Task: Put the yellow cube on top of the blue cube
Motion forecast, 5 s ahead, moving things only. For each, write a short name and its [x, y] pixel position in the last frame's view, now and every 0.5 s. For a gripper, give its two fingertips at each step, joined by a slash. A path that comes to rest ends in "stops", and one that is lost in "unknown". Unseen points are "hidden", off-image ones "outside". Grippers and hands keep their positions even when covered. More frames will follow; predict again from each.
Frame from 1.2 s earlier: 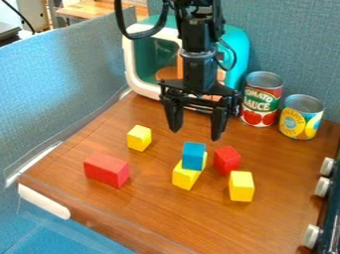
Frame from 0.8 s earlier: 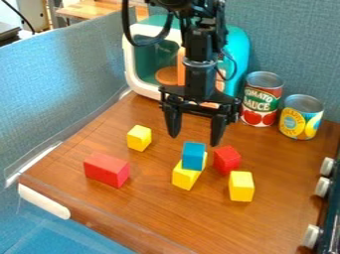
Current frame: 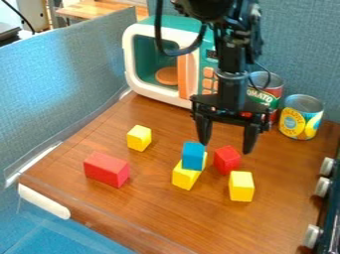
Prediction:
yellow cube: [242, 186] [242, 186] [242, 186] [240, 185] [233, 181] [219, 151] [201, 123] [187, 123] [186, 133] [189, 137] [190, 139]
black robot gripper: [204, 145]/[246, 154] [214, 163]/[256, 172] [216, 174]/[257, 180] [217, 184]/[257, 186] [216, 187]/[248, 189] [205, 160]/[235, 163] [188, 132]/[216, 135] [175, 132]/[201, 136] [174, 140]/[200, 146] [171, 144]/[203, 150] [169, 146]/[208, 152]

